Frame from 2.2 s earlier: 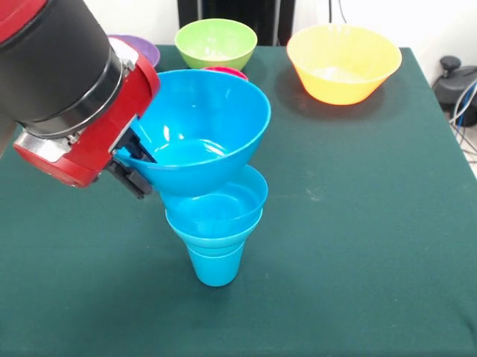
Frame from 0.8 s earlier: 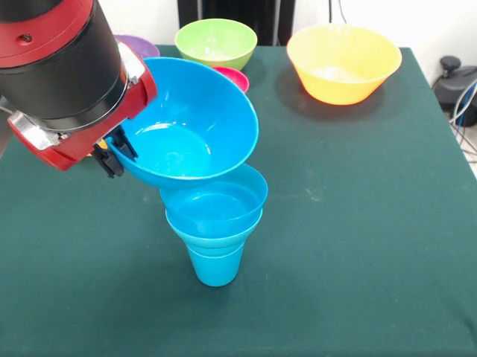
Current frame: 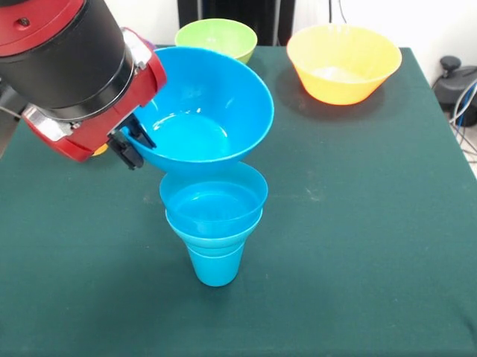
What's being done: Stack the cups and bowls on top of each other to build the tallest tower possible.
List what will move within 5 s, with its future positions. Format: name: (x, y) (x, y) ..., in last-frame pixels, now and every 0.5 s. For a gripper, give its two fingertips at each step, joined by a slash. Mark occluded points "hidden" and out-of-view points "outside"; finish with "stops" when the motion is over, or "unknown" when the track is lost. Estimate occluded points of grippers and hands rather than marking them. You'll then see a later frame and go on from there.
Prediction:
large blue bowl: (197, 110) (209, 105) (213, 110) (207, 117) (208, 119) (212, 126) (216, 143) (221, 153) (223, 156) (222, 159) (223, 163)
gripper: (147, 155)/(147, 155) (162, 150)/(162, 150) (168, 156)/(168, 156) (163, 164)/(163, 164) (164, 165)/(164, 165) (169, 168)/(169, 168) (174, 186)/(174, 186) (180, 199)/(180, 199) (183, 200)/(183, 200) (183, 201)/(183, 201) (185, 208)/(185, 208)

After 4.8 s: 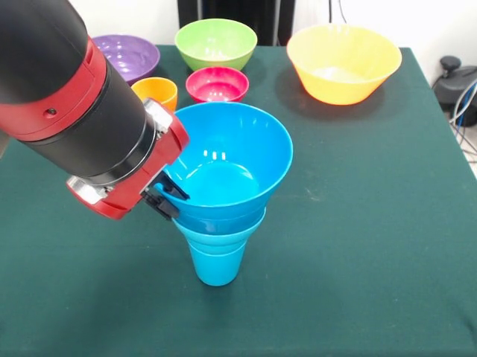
large blue bowl: (221, 161) (225, 166) (222, 165) (208, 161) (210, 162) stops
gripper: (184, 206)/(184, 206) (188, 211)/(188, 211) (187, 212)/(187, 212) (196, 202)/(176, 224) (201, 200)/(174, 230) (207, 202)/(180, 233) (213, 194)/(183, 226) (189, 168)/(154, 202) (157, 144)/(116, 178) (120, 118)/(74, 150) (95, 73)/(57, 105)

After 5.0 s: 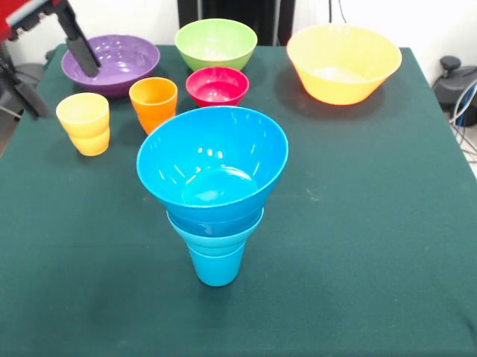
gripper: (89, 70)/(52, 101) (11, 62)/outside outside outside (21, 12)/outside (49, 18)/(27, 29) (60, 31)/(39, 42) (78, 49)/(58, 59) (90, 58)/(70, 68) stops

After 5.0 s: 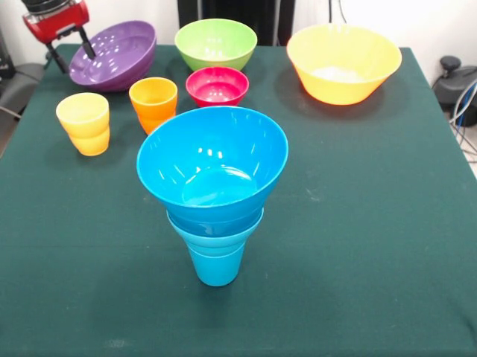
shallow purple bowl: (113, 57) (113, 57) (127, 64) (127, 64) (127, 64) (127, 64) (127, 64) (126, 64) (120, 64) (116, 64) (111, 62)
gripper: (93, 59)/(73, 69) (92, 58)/(73, 68) (91, 58)/(72, 68) (95, 59)/(76, 69) (108, 61)/(90, 71) (110, 62)/(92, 73) (106, 67)/(88, 77) (99, 76)/(81, 86) (89, 82)/(87, 83) (85, 78)/(83, 79) (80, 74)/(78, 75)

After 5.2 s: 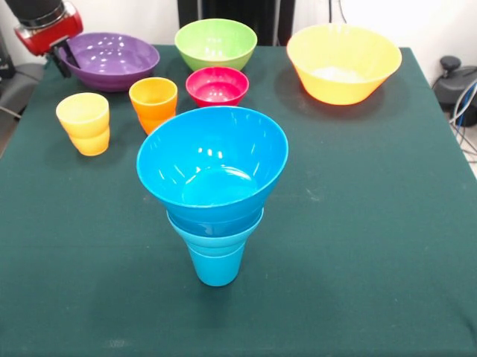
shallow purple bowl: (109, 62) (95, 68) (85, 74) (78, 67) (67, 54) (49, 36) (46, 22) (63, 16) (80, 14) (106, 28) (171, 47)
gripper: (76, 72)/(75, 73) (61, 80)/(61, 80) (48, 84)/(48, 84) (39, 80)/(39, 80) (26, 66)/(26, 66) (1, 47)/(1, 47) outside (13, 23)/(13, 23) (26, 24)/(26, 24) (55, 44)/(55, 44) (126, 76)/(126, 76)

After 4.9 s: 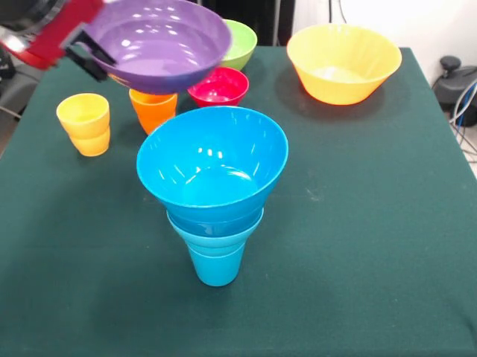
shallow purple bowl: (156, 45) (231, 53) (235, 38) (212, 40) (203, 57) (217, 66) (219, 77) (221, 89) (227, 89) (232, 91) (248, 100)
gripper: (88, 60)/(88, 60) (165, 85)/(165, 85) (188, 72)/(188, 72) (154, 62)/(154, 62) (139, 77)/(139, 77) (160, 96)/(160, 96) (159, 97)/(159, 97) (161, 117)/(161, 117) (169, 121)/(169, 121) (173, 123)/(173, 123) (185, 132)/(185, 132)

